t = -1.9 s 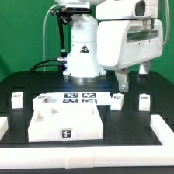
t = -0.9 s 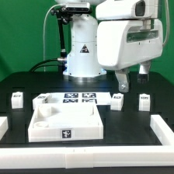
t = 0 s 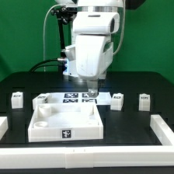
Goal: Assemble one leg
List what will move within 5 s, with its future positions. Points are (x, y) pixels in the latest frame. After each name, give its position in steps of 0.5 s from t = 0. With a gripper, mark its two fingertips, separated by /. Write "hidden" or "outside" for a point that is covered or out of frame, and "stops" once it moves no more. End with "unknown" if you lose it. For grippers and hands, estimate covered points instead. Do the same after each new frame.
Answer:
white square tabletop: (66, 122) (66, 122) (66, 122) (66, 122) (66, 122) (66, 122) (66, 122) (66, 122) (66, 123) (84, 124) (105, 131)
gripper: (95, 96)/(100, 88) (93, 99)/(96, 91) (81, 99)/(79, 91) (78, 101)/(75, 92) (67, 104)/(66, 95) (66, 115)/(65, 104) (66, 114)/(65, 106) (65, 110)/(65, 109) (65, 110)/(65, 109) (83, 112)/(83, 111) (100, 119)/(100, 118)

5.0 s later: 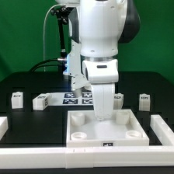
white square tabletop: (105, 131) (126, 135) (125, 135) stops
gripper: (100, 119)/(100, 118) (118, 121)/(118, 120) (117, 122)/(116, 121) (118, 126)/(115, 117) (118, 128)/(114, 116) (118, 113)/(116, 103) (118, 104)/(119, 95) (111, 103)/(127, 96) (116, 98)/(140, 97) (134, 95)/(158, 94) (133, 94)/(156, 93)

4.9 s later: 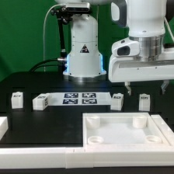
white table leg with tags: (144, 102) (144, 102) (144, 102) (145, 102) (146, 102) (145, 96) (142, 84) (143, 80) (145, 80) (148, 80) (147, 81)
gripper: (135, 95)/(159, 94) (130, 93)/(153, 93) (131, 95)/(154, 95) (134, 100)/(157, 101) (140, 101)/(154, 102) (142, 102)/(152, 102) (137, 90)/(147, 90) (137, 79)/(148, 79) (142, 83)/(153, 83) (142, 77)/(154, 76) (140, 71)/(153, 69)

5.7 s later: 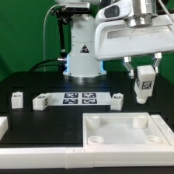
white square tabletop: (124, 135) (124, 135) (124, 135) (124, 135) (124, 135) (124, 135) (121, 134) stops
white table leg with tags: (145, 84) (147, 91) (146, 94) (149, 104) (155, 112) (156, 116) (154, 119) (154, 120) (156, 120) stops
gripper: (138, 77)/(151, 75) (138, 84)/(153, 83) (137, 86)/(151, 85) (140, 96)/(155, 94) (146, 105)/(161, 103) (148, 108)/(162, 106) (144, 113)/(158, 111) (144, 113)/(158, 111) (135, 115)/(166, 111) (135, 115)/(166, 111) (137, 115)/(169, 110)

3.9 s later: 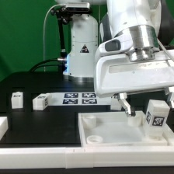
white square tabletop: (120, 133) (120, 133) (120, 133) (120, 133) (120, 133) (120, 133) (122, 133) (125, 133) (126, 133) stops
white table leg with tags: (156, 120) (156, 120) (156, 120) (156, 120) (156, 120) (156, 120) (156, 120) (156, 120) (157, 121) (159, 121) (160, 122)
gripper: (136, 115)/(166, 111) (135, 115)/(166, 111) (136, 116)/(168, 111) (138, 115)/(169, 108) (143, 113)/outside (143, 115)/(172, 109) (149, 114)/(165, 111) (149, 112)/(166, 112) (152, 111)/(167, 115) (159, 110)/(168, 116) (150, 110)/outside

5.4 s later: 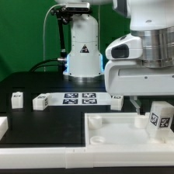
white table leg with tags: (160, 122) (160, 122) (158, 122) (157, 122) (156, 123) (157, 123) (158, 124) (158, 124) stops
gripper: (146, 114)/outside (146, 120)/outside (152, 118)/(167, 115) (151, 118)/(166, 115) (150, 116)/(165, 119) (153, 115)/(163, 120) (148, 113)/(172, 123) (145, 118)/outside (147, 123)/outside (152, 122)/(171, 117) (152, 122)/(168, 119)

